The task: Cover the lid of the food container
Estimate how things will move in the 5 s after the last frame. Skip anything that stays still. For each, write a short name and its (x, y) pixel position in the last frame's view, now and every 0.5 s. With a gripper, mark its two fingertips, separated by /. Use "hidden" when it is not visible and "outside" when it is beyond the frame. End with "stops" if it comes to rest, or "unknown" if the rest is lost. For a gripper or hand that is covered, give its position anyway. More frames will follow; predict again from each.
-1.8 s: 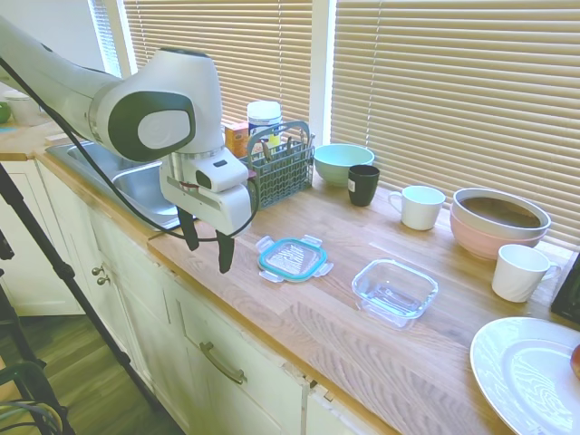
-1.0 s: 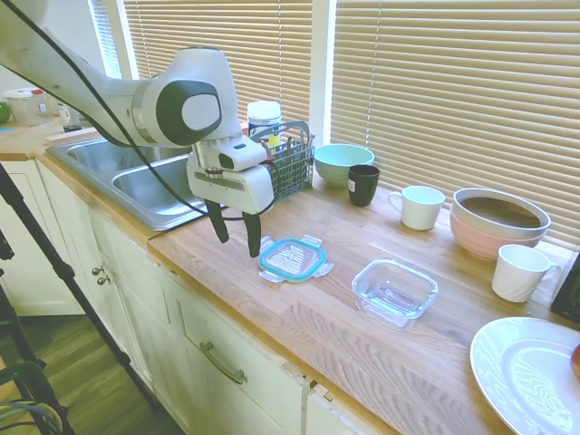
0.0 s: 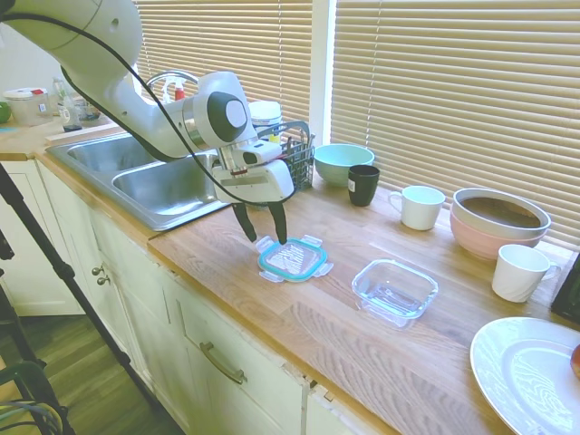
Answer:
clear lid with teal rim: (293, 259) (293, 259) (294, 260) (299, 261) (307, 264) (311, 266) (301, 252) (290, 239) (289, 236) (316, 247) (344, 243)
gripper: (282, 238)/(256, 237) (288, 242)/(262, 242) (286, 245)/(260, 245) (289, 247)/(266, 249) (286, 251)/(272, 252) (281, 254)/(279, 254) (276, 234)/(276, 234) (267, 199)/(267, 199) (281, 200)/(281, 200) (315, 212)/(315, 212) (347, 205)/(347, 205)

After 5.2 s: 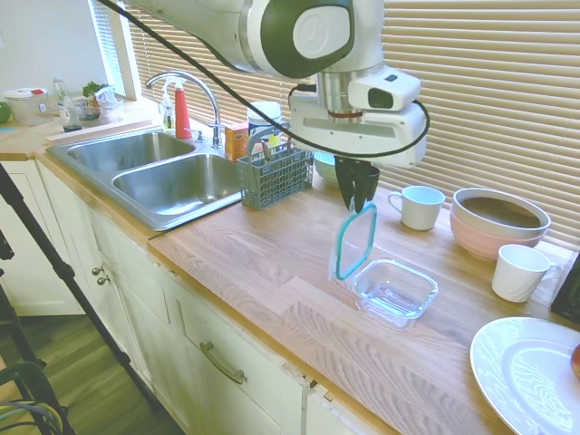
clear lid with teal rim: (355, 242) (366, 250) (379, 264) (390, 273) (404, 280) (414, 283) (417, 282) (415, 284) (415, 288) (418, 291) (419, 293)
clear glass food container: (394, 293) (394, 293) (401, 298) (406, 301) (410, 302) (413, 302) (411, 300) (412, 301) (413, 301) stops
gripper: (356, 206)/(356, 206) (371, 213)/(371, 213) (399, 236)/(399, 236) (421, 246)/(421, 246) (444, 278)/(444, 278) (459, 283)/(459, 283) (459, 293)/(459, 293) (450, 305)/(450, 305) (454, 308)/(454, 308) (460, 310)/(457, 308) (471, 309)/(449, 297)

